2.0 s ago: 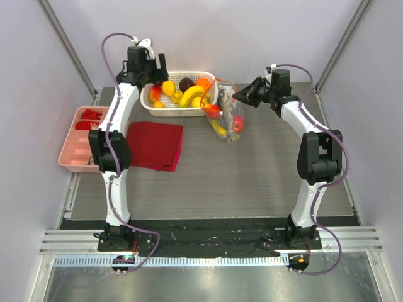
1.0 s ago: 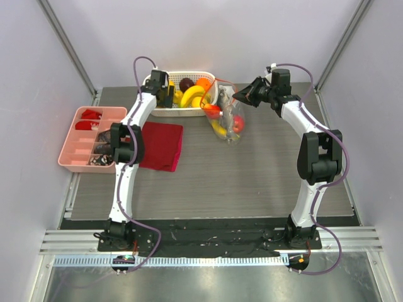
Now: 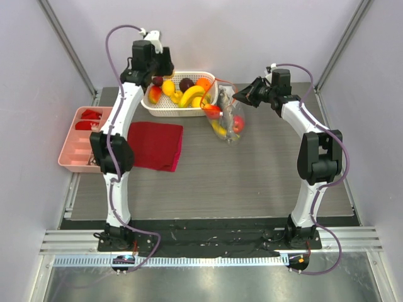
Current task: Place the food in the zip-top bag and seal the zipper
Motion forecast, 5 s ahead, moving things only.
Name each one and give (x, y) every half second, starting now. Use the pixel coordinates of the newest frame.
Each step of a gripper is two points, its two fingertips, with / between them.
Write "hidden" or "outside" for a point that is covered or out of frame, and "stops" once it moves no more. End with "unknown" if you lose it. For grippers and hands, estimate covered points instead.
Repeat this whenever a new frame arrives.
clear zip-top bag: (224, 111) (224, 111) (224, 112) (224, 114) (225, 117) (226, 118) (221, 130) (207, 135) (201, 134) (199, 138) (199, 141)
small yellow-orange fruit: (167, 74) (215, 82) (212, 101) (211, 106) (210, 110) (210, 112) (206, 124) (197, 137) (193, 138) (191, 142) (191, 145)
small yellow banana: (220, 130) (220, 130) (221, 131) (223, 132) (224, 134) (226, 134) (222, 146) (209, 154) (207, 152) (205, 156) (205, 159)
red-orange mango: (212, 111) (212, 111) (213, 115) (214, 119) (215, 122) (216, 125) (226, 136) (224, 140) (219, 136) (218, 140) (218, 145)
green round fruit: hidden hidden hidden hidden hidden hidden (207, 138) (196, 146) (194, 147) (193, 150) (194, 152)
red apple: (237, 124) (237, 124) (237, 124) (238, 125) (239, 125) (239, 125) hidden (209, 145) (205, 143) (204, 146) (205, 149)
robot's left gripper: (163, 67)/(175, 67) (210, 75)/(220, 76) (202, 92)/(219, 94) (185, 93)/(189, 109) (205, 118)/(201, 135) (206, 120)/(203, 128) (215, 121)/(215, 121) (211, 133)/(211, 133) (200, 124)/(200, 124) (199, 133)/(199, 133) (198, 134)/(198, 134)
robot's right gripper: (234, 97)/(234, 97) (234, 97)/(234, 97) (233, 96)/(233, 96) (230, 99)/(230, 99) (229, 102)/(229, 102) (228, 106)/(228, 106) (222, 103)/(222, 103) (206, 119)/(211, 114) (234, 114)/(242, 106) (228, 122)/(231, 111) (223, 134)/(223, 124)

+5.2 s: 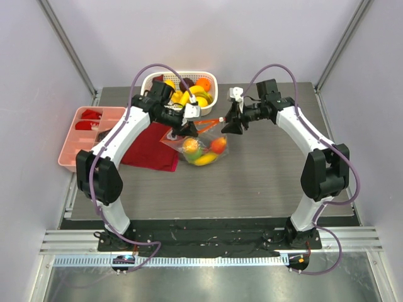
clear zip-top bag: (198, 142) (198, 142) (205, 141) (212, 140) (212, 140) (210, 142) (210, 142) (209, 144) (209, 146) stops
small yellow-orange fruit: (191, 146) (191, 145) (201, 141) (212, 140) (216, 145) stops
small yellow banana: (205, 159) (205, 159) (208, 158) (212, 159) (214, 161) (215, 162) stops
red-orange mango: (219, 145) (218, 144) (222, 145) (227, 147) (230, 150) stops
green round fruit: (194, 152) (194, 152) (196, 150) (200, 150) (201, 152) (202, 154) (203, 154) stops
red apple: (205, 149) (205, 149) (209, 148) (214, 150) hidden hidden hidden hidden hidden hidden hidden
robot's left gripper: (198, 135)/(198, 136) (198, 135)/(198, 135) (209, 120)/(210, 130) (210, 123)/(210, 129) (202, 115)/(205, 129) (230, 106)/(232, 121) (236, 117)/(236, 128) (235, 126)/(235, 130) (238, 123)/(238, 129) (235, 127)/(235, 128) (224, 129)/(224, 130)
robot's right gripper: (221, 131)/(222, 123) (219, 129)/(219, 128) (220, 129)/(220, 129) (225, 129)/(225, 129) (232, 131)/(232, 131) (233, 133)/(233, 133) (233, 132)/(233, 132) (234, 132)/(234, 132) stops

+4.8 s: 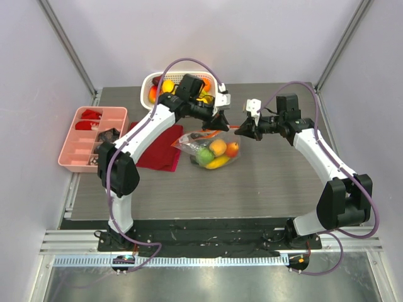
clear zip-top bag: (209, 147) (209, 148) (210, 149) (210, 151) (213, 148) (218, 145) (217, 146) (218, 146) (221, 144) (245, 117) (232, 138)
small yellow-orange fruit: (218, 147) (218, 148) (219, 150) (219, 152) (221, 150) (224, 149) (222, 150) (222, 150) (225, 148) (250, 122) (240, 150)
small yellow banana: (217, 162) (217, 163) (217, 164) (217, 165) (218, 163) (220, 161) (219, 162) (219, 162) (220, 160) (247, 132) hidden
red-orange mango: (232, 149) (232, 149) (233, 151) (233, 153) (235, 152) (237, 153) (236, 154) (236, 155) (238, 152) (264, 127) (255, 145)
green round fruit: (205, 156) (206, 156) (207, 157) (207, 159) (207, 156) (209, 152) (208, 153) (208, 152) (210, 151) (235, 123) hidden
gray toy fish: (207, 142) (207, 143) (208, 144) hidden hidden hidden hidden hidden hidden (245, 113) hidden
robot's left gripper: (228, 128)/(228, 129) (223, 128)/(223, 129) (227, 130)/(227, 131) (223, 135)/(223, 136) (205, 132)/(205, 133) (185, 132)/(185, 133) (184, 132)/(184, 133) (184, 131)/(185, 132) (185, 128)/(186, 132) (181, 110)/(189, 125) (175, 108)/(187, 119)
robot's right gripper: (236, 131)/(236, 131) (236, 137)/(238, 124) (231, 132)/(231, 125) (232, 132)/(232, 132) (241, 129)/(241, 129) (245, 129)/(245, 129) (235, 131)/(237, 118) (214, 142)/(214, 131) (222, 135)/(222, 135) (246, 101)/(246, 101) (233, 149)/(233, 149)

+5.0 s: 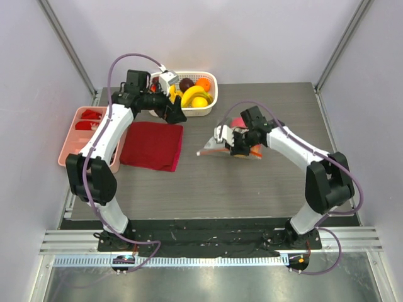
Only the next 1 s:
clear zip-top bag: (232, 138) (232, 144) (233, 147)
red apple: (238, 124) (232, 129) (230, 131)
robot's left gripper: (174, 108)/(186, 119) (167, 111)/(181, 116) (142, 111)/(160, 110)
robot's right gripper: (232, 152)/(232, 152) (231, 178)/(231, 160) (226, 137)/(240, 123)

